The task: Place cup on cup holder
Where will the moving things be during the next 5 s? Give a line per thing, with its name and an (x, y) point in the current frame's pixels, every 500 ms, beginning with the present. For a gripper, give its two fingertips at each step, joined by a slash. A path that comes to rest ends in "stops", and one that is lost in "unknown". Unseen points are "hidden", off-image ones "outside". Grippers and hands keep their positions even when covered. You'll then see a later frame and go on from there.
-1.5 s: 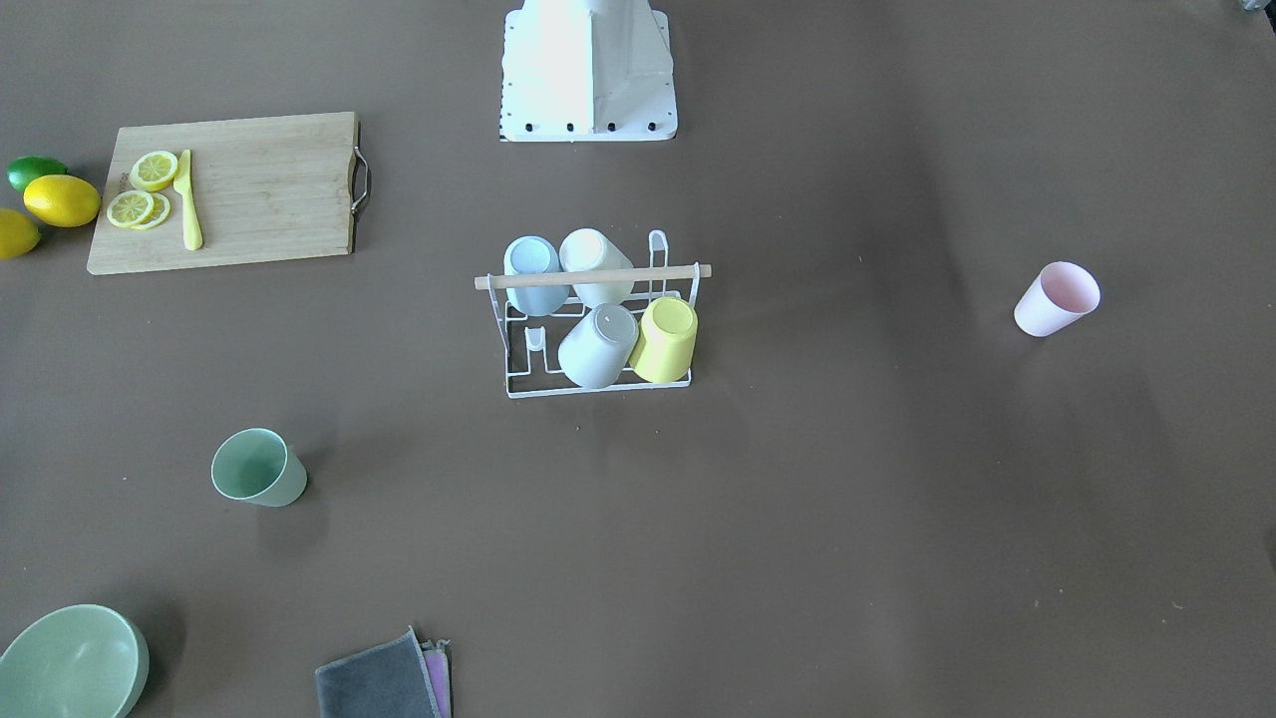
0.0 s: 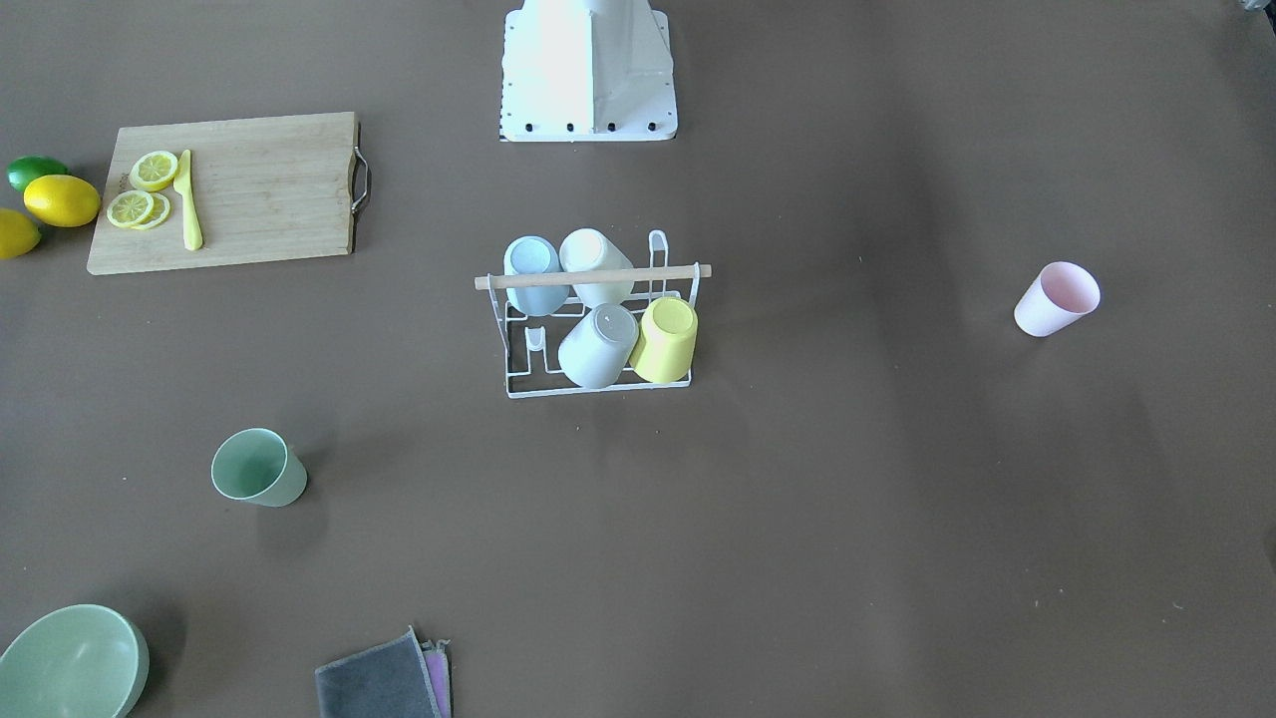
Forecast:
robot's left gripper: outside outside outside outside outside outside/(1267, 252) outside/(1260, 267) outside/(1214, 281) (1233, 256)/(1152, 264) (1204, 250)/(1119, 255) (1228, 297)/(1144, 268)

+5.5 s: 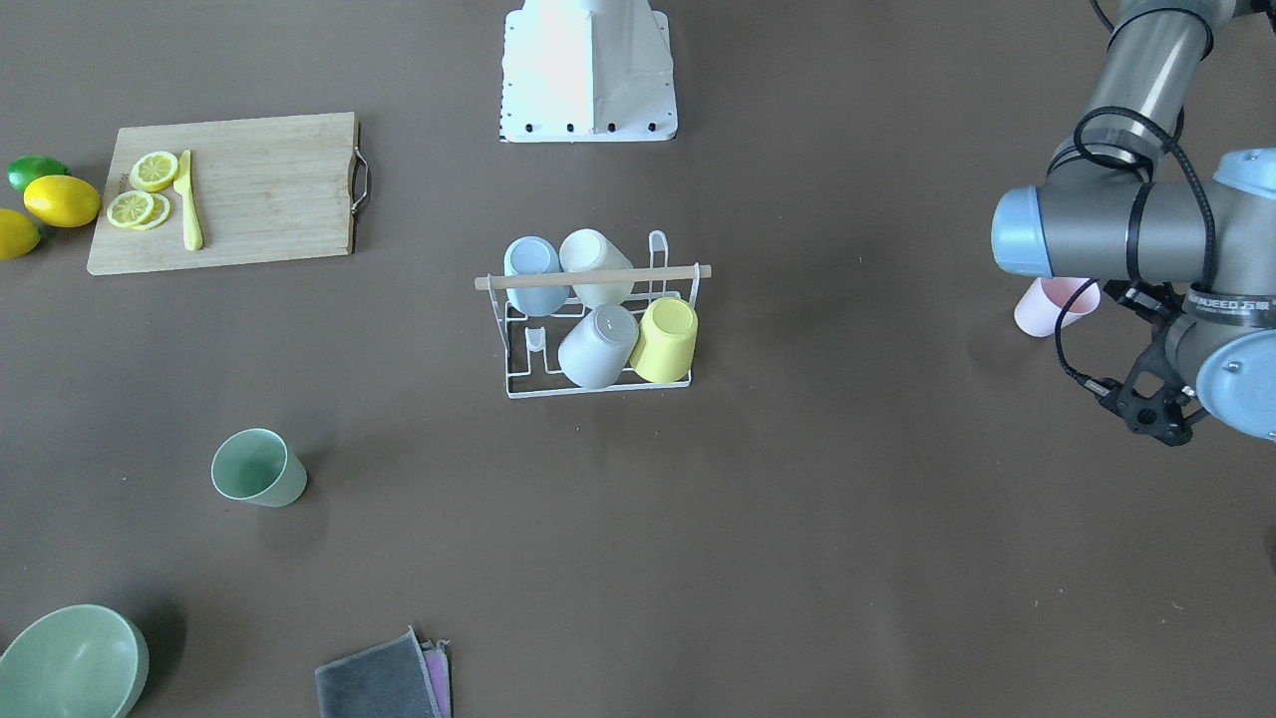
pink cup: (1057, 299) (1057, 299) hidden hidden hidden (1057, 299) (1057, 299) (1057, 299) (1058, 299) (1053, 300) (1020, 314)
green bowl: (70, 668) (90, 675) (103, 686) stops
robot's left gripper: (1210, 329)/(1133, 287) (1182, 347)/(1114, 301) (1146, 350)/(1083, 310) (1108, 356)/(1049, 319) (1090, 352)/(1034, 314) (1083, 346)/(1028, 308) (1079, 328)/(1024, 293) (1081, 316)/(1029, 284) (1080, 313)/(1032, 283) (1079, 312)/(1036, 285) (1060, 323)/(1014, 297)
robot's right gripper: outside (87, 524)/outside (67, 494)/outside (73, 446)/outside (132, 436)/(30, 452) (224, 422)/(122, 436) (282, 450)/(181, 472) (300, 473)/(209, 495) (319, 487)/(229, 511) (320, 491)/(234, 525) (314, 482)/(238, 528)

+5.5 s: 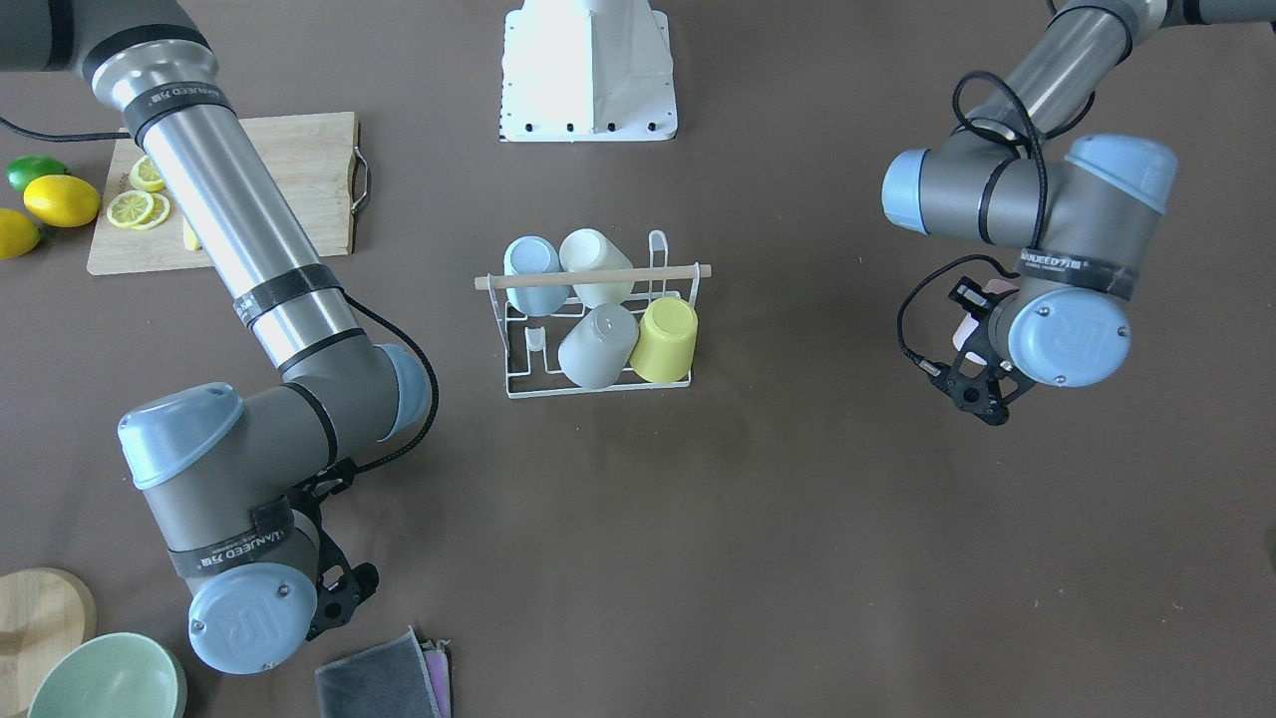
pink cup: (987, 327) (969, 308) (920, 268) (851, 214) (822, 174) (793, 137) (759, 158) (725, 179) (700, 193) (678, 207) (661, 218)
green cup: hidden hidden hidden hidden hidden hidden hidden (333, 465) (352, 470) (373, 475) (427, 460)
robot's left gripper: (1020, 335)/(974, 303) (1002, 313)/(958, 278) (947, 305)/(905, 265) (868, 247)/(828, 203) (841, 179)/(797, 137) (811, 163)/(762, 124) (774, 181)/(721, 146) (750, 197)/(695, 167) (717, 218)/(663, 191) (697, 232)/(644, 204) (688, 236)/(636, 208)
robot's right gripper: (324, 464)/(255, 512) (306, 462)/(241, 515) (301, 458)/(238, 511) (289, 463)/(244, 502) (279, 473)/(233, 513) (296, 501)/(246, 547) (340, 509)/(280, 565) (381, 467)/(314, 518) (404, 482)/(337, 529) (406, 515)/(332, 566) (485, 461)/(430, 520)

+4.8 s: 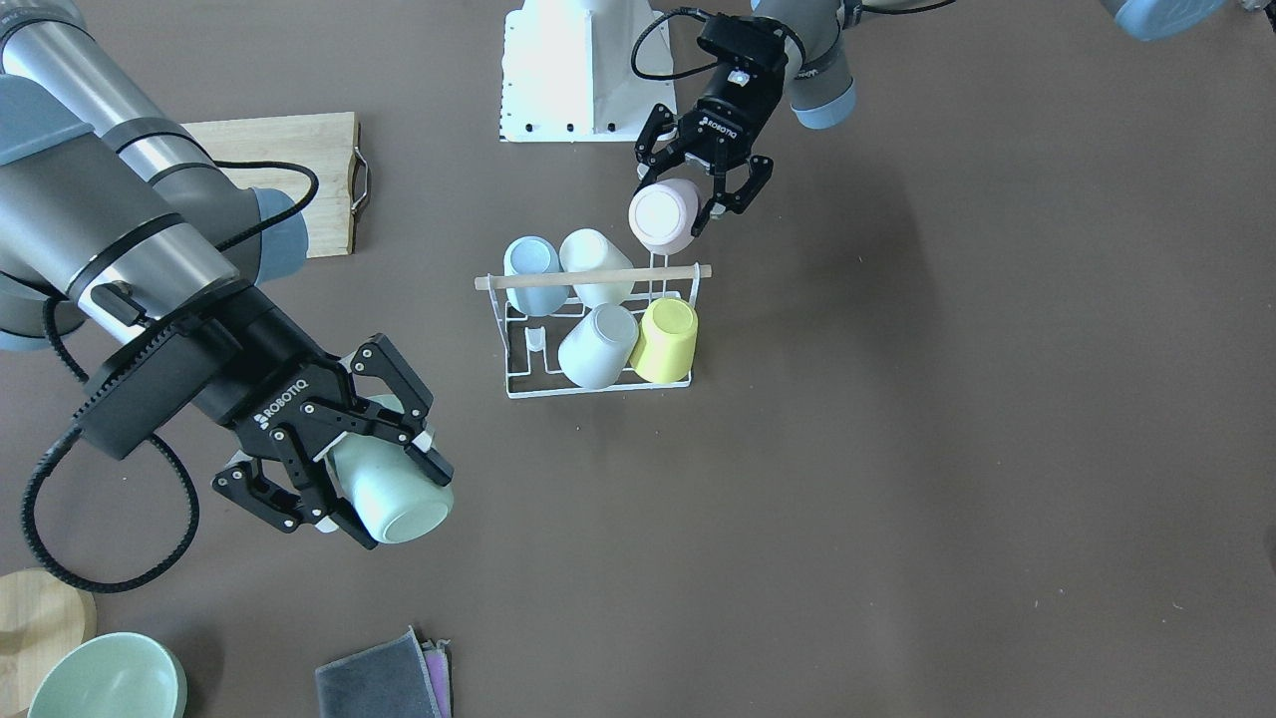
pink cup: (664, 215) (660, 222) (660, 226) (660, 231) (659, 240) (659, 250) stops
green cup: (387, 479) (464, 421) (512, 350) (559, 279) (556, 292) (552, 307) (548, 322) (547, 321) (546, 318) (544, 315) (532, 327)
robot's left gripper: (691, 233)/(639, 206) (686, 241)/(635, 214) (684, 247)/(633, 221) (685, 250)/(631, 222) (697, 253)/(629, 218) (746, 237)/(676, 196) (975, 294)/(897, 249) (1172, 292)/(1087, 268) outside/(1251, 242) outside outside
robot's right gripper: (448, 490)/(382, 545) (536, 403)/(494, 466) (594, 328)/(561, 392) (597, 254)/(578, 321) (571, 283)/(545, 348) (583, 299)/(556, 359) (588, 304)/(561, 362) (587, 310)/(561, 367) (584, 305)/(559, 362) (582, 298)/(558, 354) (568, 288)/(544, 346)

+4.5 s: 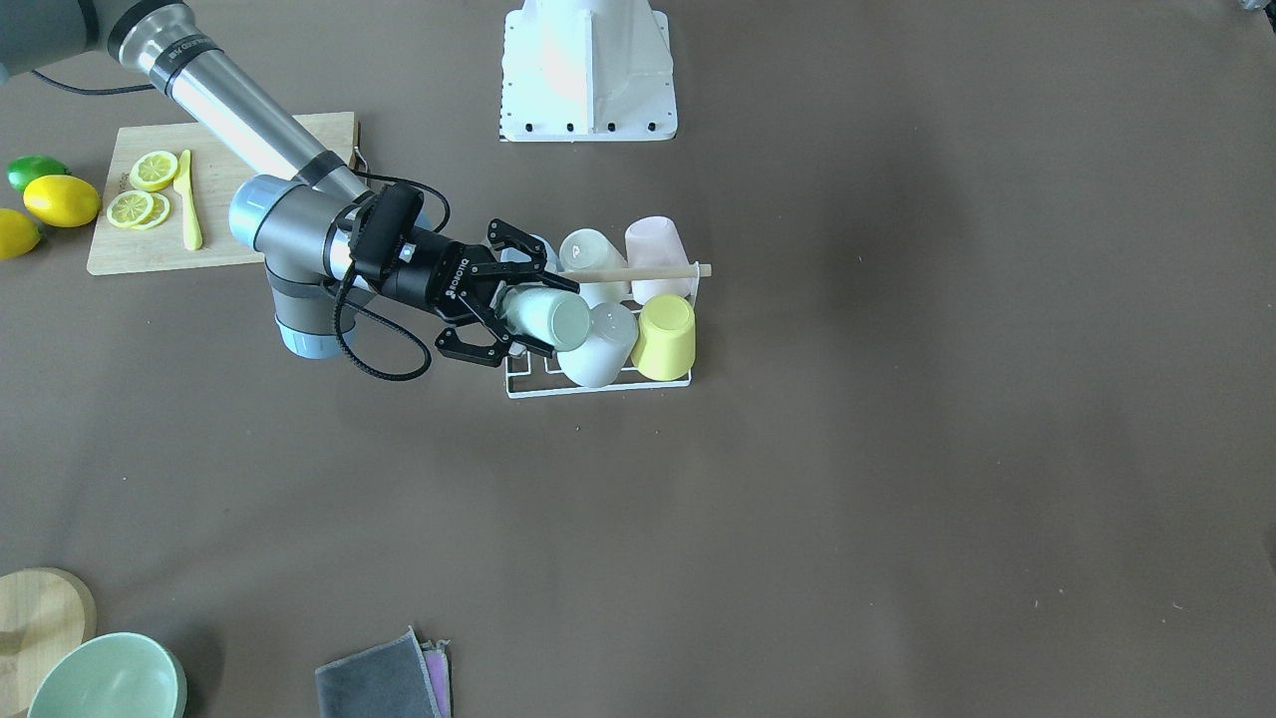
green cup: (544, 315) (532, 328) (529, 338) (527, 348) stops
robot's right gripper: (582, 297)/(558, 353) (567, 287)/(543, 346) (549, 280)/(513, 362) (505, 352)/(444, 445) (462, 430)/(375, 509) (377, 336)/(278, 390) (245, 268)/(146, 297) (66, 273)/outside outside outside outside

